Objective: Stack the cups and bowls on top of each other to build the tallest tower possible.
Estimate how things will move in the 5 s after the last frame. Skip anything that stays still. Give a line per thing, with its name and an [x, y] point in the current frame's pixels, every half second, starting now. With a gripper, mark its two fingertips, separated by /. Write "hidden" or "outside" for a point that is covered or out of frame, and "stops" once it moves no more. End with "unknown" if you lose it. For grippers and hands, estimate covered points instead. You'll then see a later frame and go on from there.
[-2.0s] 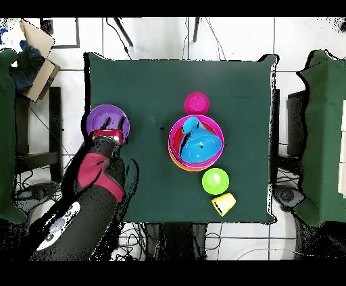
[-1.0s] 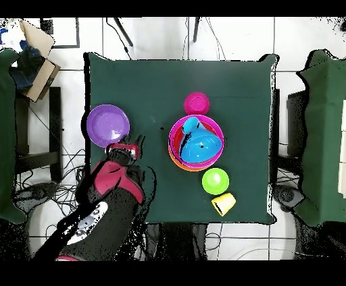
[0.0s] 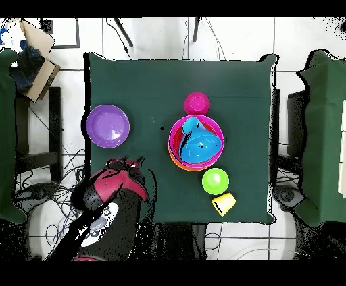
gripper: [129, 155]/[139, 156] [118, 156]/[128, 156] [113, 146]/[124, 147] [119, 146]/[130, 146] [112, 159]/[122, 159] [112, 172]/[121, 170] [114, 172]/[123, 171] [120, 177]/[129, 177] [127, 168]/[137, 170] [134, 162]/[145, 165] [137, 157]/[148, 160]

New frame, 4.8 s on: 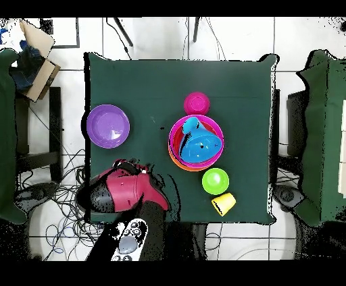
gripper: [137, 159]/[148, 162] [136, 150]/[147, 153] [147, 133]/[158, 137] [148, 122]/[159, 126] [134, 134]/[145, 136] [127, 148]/[138, 149] [140, 134]/[151, 135] [139, 133]/[149, 134] [136, 144]/[146, 143] [134, 149]/[143, 148] [135, 145]/[145, 144]

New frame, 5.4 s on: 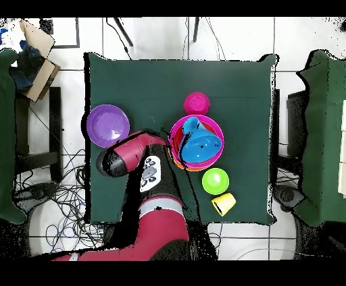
purple bowl: [108, 126] [108, 126] [108, 126] [108, 126] [108, 126] [108, 126] [108, 126] [106, 126] [105, 125] [105, 124] [100, 127]
gripper: [134, 140]/[144, 140] [139, 138]/[149, 138] [146, 137]/[156, 138] [141, 135]/[151, 135] [133, 132]/[143, 131] [129, 129]/[139, 128] [125, 129]/[135, 128] [119, 129]/[130, 128] [120, 124]/[127, 123] [121, 120]/[121, 120] [116, 121]/[122, 120]

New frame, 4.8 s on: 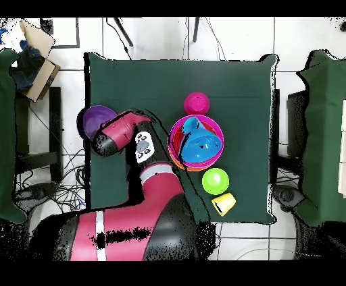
gripper: [119, 120]/[119, 120] [114, 122]/[124, 120] [117, 121]/[121, 120] [120, 121]/[120, 121] [121, 116]/[121, 116] [139, 111]/[139, 111] [142, 105]/[153, 107] [123, 112]/[135, 112] [118, 118]/[129, 117] [122, 120]/[134, 120] [117, 122]/[128, 122]

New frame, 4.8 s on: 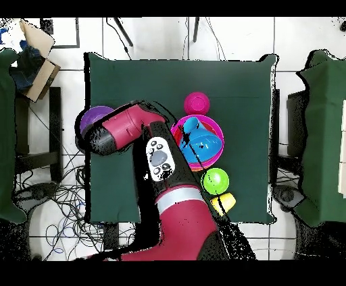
purple bowl: [102, 127] [102, 127] [104, 126] [106, 121] [112, 117] [128, 98] [130, 69] [135, 57] [150, 84] [160, 117] [163, 127]
gripper: [119, 122]/[130, 121] [115, 123]/[126, 122] [123, 123]/[128, 122] [126, 118]/[129, 117] [129, 113]/[129, 113] [150, 97]/[150, 97] [157, 63]/[157, 63] [154, 46]/[154, 46] [175, 84]/[175, 84] [185, 119]/[185, 119] [187, 123]/[187, 123]

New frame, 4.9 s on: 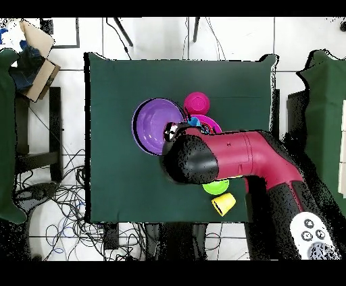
purple bowl: [160, 127] [175, 128] [188, 133] [186, 136] [185, 137] [183, 138] [182, 140] [180, 139] [180, 138] [182, 137] [183, 134]
gripper: [185, 124]/[185, 124] [203, 124]/[203, 124] [216, 130]/[216, 130] [214, 130]/[214, 130] [213, 130]/[213, 130] [208, 131]/[208, 131] [207, 132]/[207, 132] [205, 130]/[205, 130] [204, 129]/[204, 129] [210, 130]/[210, 130] [210, 127]/[210, 127]

